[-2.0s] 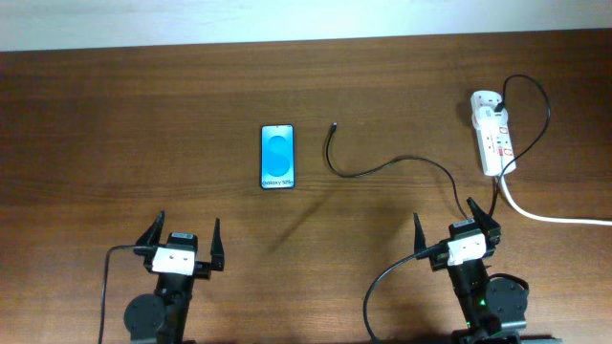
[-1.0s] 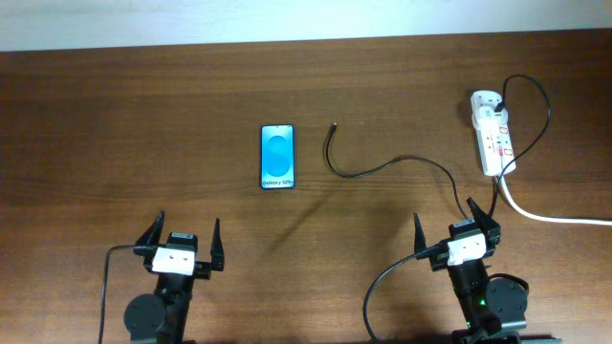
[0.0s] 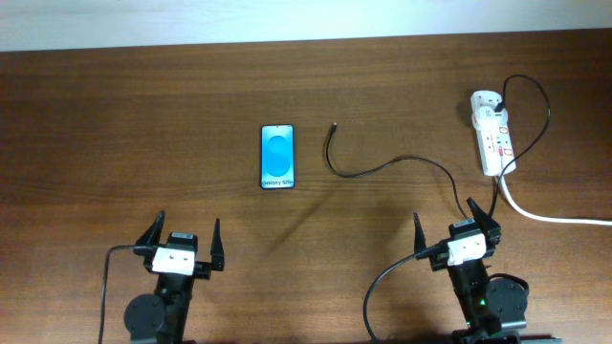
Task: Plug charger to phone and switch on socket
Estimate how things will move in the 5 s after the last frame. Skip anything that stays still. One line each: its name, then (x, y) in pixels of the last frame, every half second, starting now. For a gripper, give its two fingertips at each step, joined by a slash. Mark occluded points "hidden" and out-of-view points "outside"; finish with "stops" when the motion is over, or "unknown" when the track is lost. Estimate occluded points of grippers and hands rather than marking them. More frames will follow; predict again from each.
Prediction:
robot's left gripper: (164, 215)/(216, 221) (161, 215)/(213, 220) (147, 208)/(203, 210) (153, 136)/(208, 147) (219, 68)/(259, 79) (243, 122)/(283, 122) (245, 136)/(288, 132) (259, 148)/(300, 146) (262, 161)/(295, 158) (256, 158)/(292, 149) (250, 154)/(290, 152)
robot's right gripper: (417, 214)/(467, 199) (417, 214)/(467, 199) (417, 214)/(467, 199) (417, 214)/(467, 199) (417, 214)/(468, 199) (416, 213)/(466, 198) (424, 158)/(478, 145) (385, 166)/(424, 155) stops

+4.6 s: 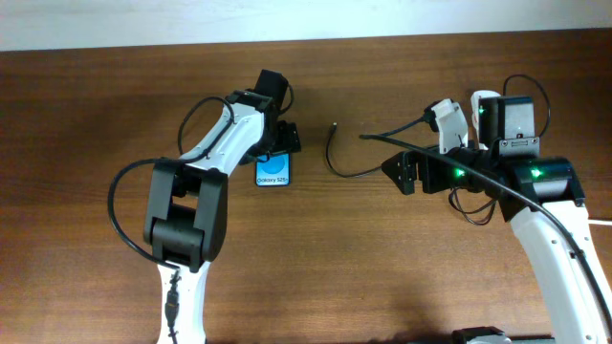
blue-screen Galaxy phone: (273, 155) (272, 152) (272, 149) (272, 146) (281, 142) (295, 123) (306, 132) (314, 139) (319, 145) (318, 144) (337, 144)
robot's left gripper: (254, 159)/(291, 149) (251, 154)/(289, 152) (256, 155)/(286, 154) (259, 145)/(290, 139) (274, 145)/(297, 126) (298, 136)/(306, 102) (304, 144)/(314, 111) (312, 157)/(325, 126) (316, 159)/(329, 128) (315, 161)/(330, 125) (307, 149)/(327, 110)
robot's right gripper: (384, 167)/(424, 156) (384, 167)/(424, 156) (384, 166)/(423, 155) (384, 165)/(423, 154) (384, 159)/(423, 152) (384, 153)/(423, 153) (365, 129)/(396, 141) (315, 146)/(336, 154) (324, 149)/(329, 151) (326, 150)/(327, 150) (340, 146)/(340, 146)

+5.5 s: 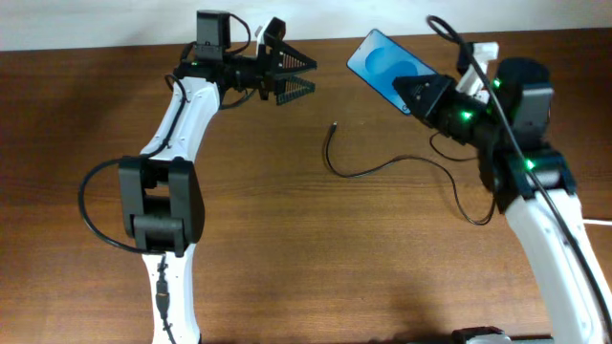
blue-screen Galaxy phone: (393, 73) (431, 105) (385, 89) (347, 70) (343, 62) (346, 58) (346, 54) (331, 50) (307, 48) (276, 60) (246, 73)
robot's left gripper: (315, 86)/(315, 64) (316, 85)/(315, 57) (308, 95)/(321, 71) (308, 76)/(322, 54) (313, 54)/(326, 28) (342, 53)/(350, 28) (345, 46)/(346, 41) (346, 44)/(346, 42) (288, 42)/(288, 41) (266, 65)/(266, 65) (246, 65)/(246, 64)
robot's right gripper: (399, 83)/(399, 84) (452, 128)/(453, 129) (384, 100)/(384, 101) (341, 85)/(341, 85) (339, 75)/(339, 75) (342, 72)/(342, 72) (343, 67)/(343, 68) (335, 67)/(335, 76) (343, 73)/(347, 106) (360, 158)/(378, 175) (336, 95)/(358, 101)

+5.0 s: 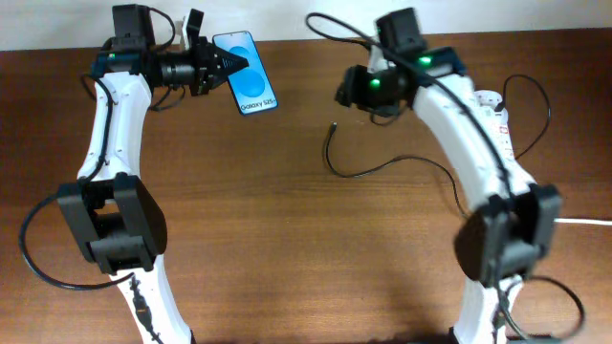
blue-screen Galaxy phone: (246, 73) (246, 75) (246, 76) (246, 76) (249, 75) (255, 69) (281, 71) (282, 69) (287, 69) (290, 70) (292, 71)
black charger cable plug: (334, 128) hidden hidden hidden (321, 98) (329, 116) (298, 133) (294, 130) stops
robot's left gripper: (246, 65)/(246, 64) (246, 66)/(247, 65) (247, 67)/(247, 67) (247, 67)/(247, 67) (250, 65)/(250, 65) (258, 59)/(258, 58) (284, 60)/(284, 60) (283, 57)/(283, 57) (292, 60)/(292, 59) stops
robot's right gripper: (336, 95)/(358, 101) (327, 129)/(338, 133) (323, 131)/(333, 135) (322, 139)/(322, 139) (325, 110)/(325, 110) (332, 129)/(332, 129) (299, 146)/(300, 146) (294, 143)/(295, 143) (294, 141)/(294, 141) (298, 139)/(298, 138) (298, 139)/(298, 139)

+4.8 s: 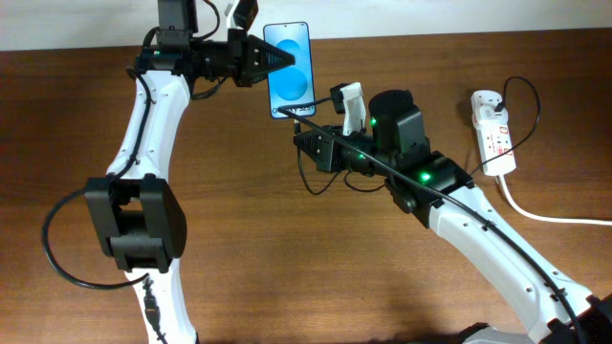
blue-screen Galaxy phone: (290, 71) (295, 72) (295, 72) (301, 72) (306, 73) (299, 68) (298, 66) (299, 65) (301, 66) (304, 66) (306, 69)
black charger cable plug: (296, 126) (296, 126) (299, 124) (301, 124) (303, 124) (308, 124) stops
robot's left gripper: (292, 60)/(292, 59) (298, 61)/(298, 61) (299, 61)/(299, 61) (299, 62)/(299, 61) (307, 60)/(307, 60) (306, 58)/(306, 57) (301, 56)/(301, 55) (301, 54)/(301, 54) (304, 55)/(304, 55) (308, 56)/(308, 56) (310, 59)/(310, 59)
robot's right gripper: (298, 139)/(298, 138) (298, 139)/(298, 139) (301, 138)/(301, 138) (301, 139)/(301, 139) (303, 139)/(304, 139) (311, 137)/(312, 137) stops

